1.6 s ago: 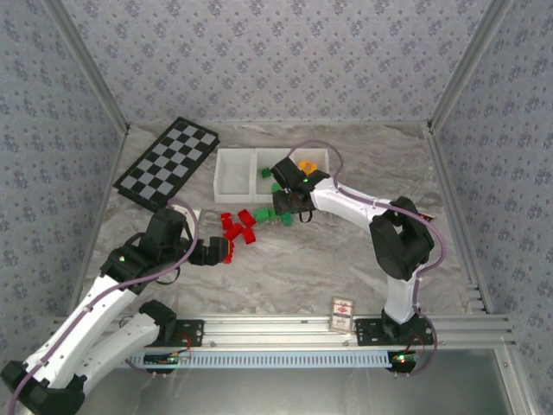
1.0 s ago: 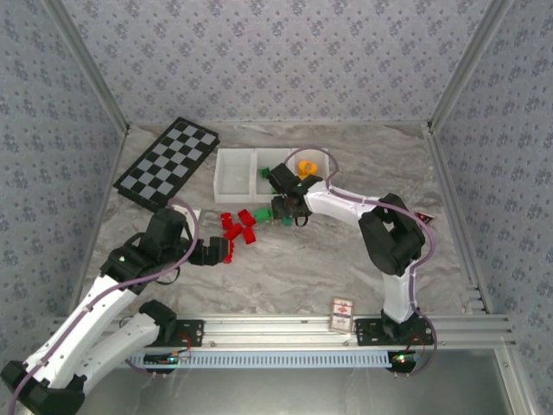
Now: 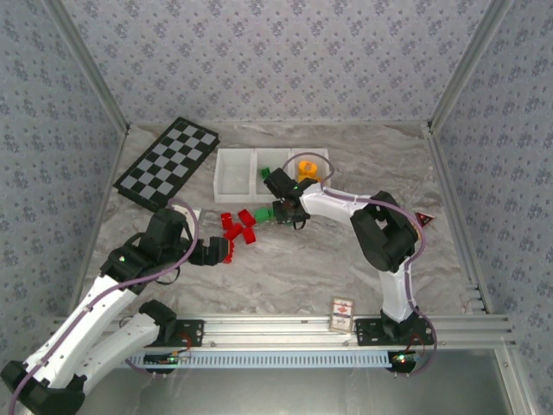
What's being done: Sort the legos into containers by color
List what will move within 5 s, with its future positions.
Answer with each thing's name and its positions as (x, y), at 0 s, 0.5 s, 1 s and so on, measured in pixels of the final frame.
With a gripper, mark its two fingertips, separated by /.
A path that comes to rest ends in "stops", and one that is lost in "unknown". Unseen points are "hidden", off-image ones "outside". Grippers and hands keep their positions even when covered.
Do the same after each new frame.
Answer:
dark green lego brick: (287, 219) hidden hidden (266, 187) (264, 187) (264, 186) (264, 185) (264, 185) (264, 185) hidden hidden
robot's right gripper: (284, 217)/(292, 216) (279, 211)/(286, 210) (263, 175)/(270, 175) (262, 179)/(271, 179) (259, 177)/(272, 176) (270, 203)/(283, 192) (275, 234)/(277, 212) (264, 227)/(262, 205) (261, 228)/(258, 208) (261, 224)/(258, 205) (262, 222)/(260, 206)

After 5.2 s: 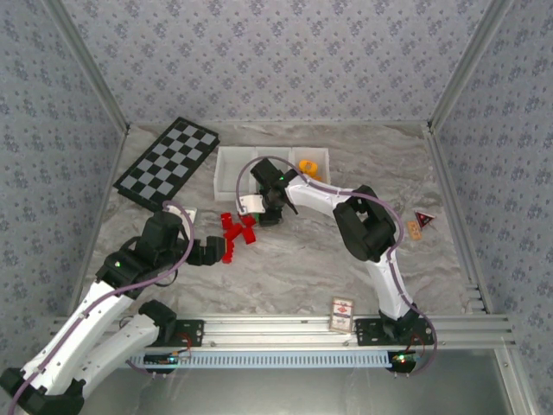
green lego brick: (261, 215) (262, 215) (260, 203) hidden hidden hidden hidden hidden hidden (280, 166) (280, 166)
robot's right gripper: (263, 222)/(260, 208) (265, 222)/(264, 214) (263, 209)/(263, 200) (257, 171)/(261, 164) (268, 173)/(274, 163) (271, 177)/(283, 163) (280, 194)/(303, 189) (269, 209)/(292, 204) (267, 217)/(286, 210) (269, 218)/(285, 211) (271, 218)/(280, 213)

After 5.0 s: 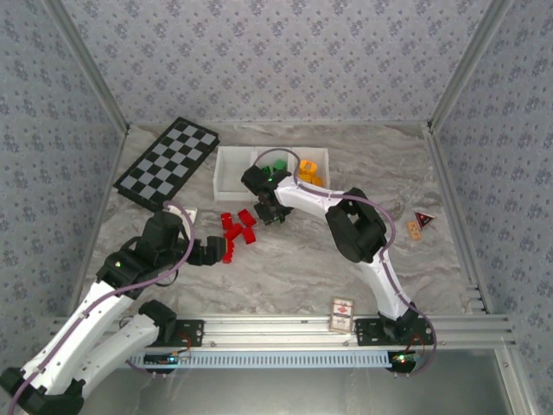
green lego brick: (276, 214) hidden hidden (276, 176) stops
red lego brick: (228, 252) (228, 252) (228, 252) (228, 252) (228, 252) (228, 252) (228, 252) (228, 247) (229, 229) hidden (236, 167)
robot's left gripper: (191, 238)/(221, 242) (191, 238)/(221, 242) (191, 238)/(221, 242) (192, 239)/(222, 243) (194, 246)/(225, 245) (204, 257)/(234, 259) (215, 252)/(236, 255) (225, 253)/(230, 254) (226, 213)/(233, 214) (229, 169)/(236, 169) (228, 165)/(235, 165)
robot's right gripper: (271, 218)/(280, 213) (266, 198)/(275, 194) (271, 170)/(280, 168) (264, 173)/(281, 169) (270, 181)/(292, 174) (322, 198)/(353, 190) (333, 203)/(362, 196) (351, 218)/(383, 215) (357, 229)/(389, 228) (354, 233)/(387, 231) (357, 235)/(390, 232)

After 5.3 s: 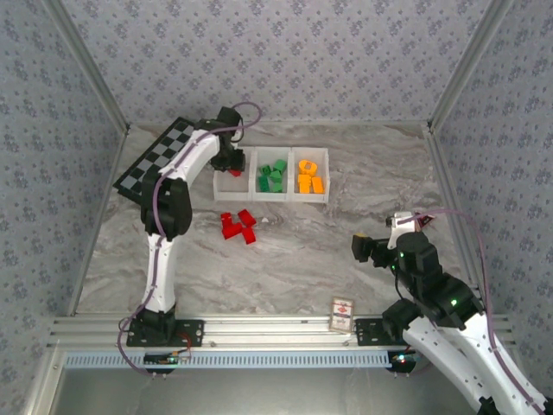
red lego brick: (249, 235) (249, 235) (249, 235) (249, 235) (252, 234) (251, 224) hidden (236, 182) (240, 184) stops
robot's left gripper: (226, 169)/(237, 170) (215, 191)/(236, 190) (225, 232)/(245, 228) (240, 233)/(258, 230) (247, 232)/(256, 230) (245, 220)/(254, 219) (220, 171)/(229, 169) (231, 179)/(239, 178) (228, 180)/(243, 179) (217, 189)/(236, 188) (217, 221)/(237, 223)

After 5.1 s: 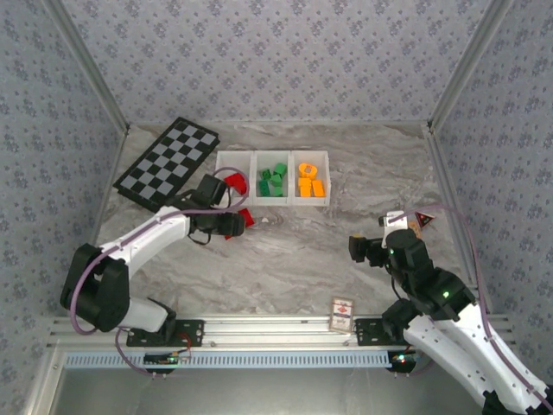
robot's left gripper: (217, 225)/(238, 227) (234, 218)/(247, 222) (241, 220)/(250, 225) (237, 221)/(245, 226) (233, 223)/(241, 228) (232, 225)/(241, 230) (210, 224)/(230, 230) (206, 233)/(227, 237) (209, 236)/(229, 236) (217, 237)/(233, 235) (217, 237)/(227, 236)

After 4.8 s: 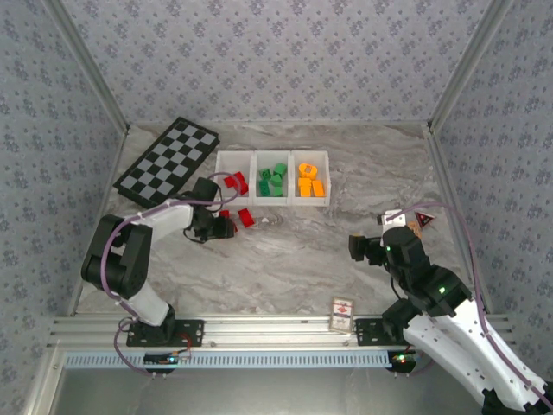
red lego brick: (229, 230) (230, 229) (231, 228) (230, 230) (229, 229) hidden hidden (227, 188) stops
robot's left gripper: (217, 237)/(230, 235) (219, 237)/(229, 237) (214, 238)/(228, 238) (219, 231)/(234, 233) (226, 228)/(232, 229) (225, 202)/(232, 202) (230, 174)/(236, 174) (224, 177)/(236, 178) (212, 181)/(232, 182) (202, 210)/(229, 210) (209, 217)/(233, 218)

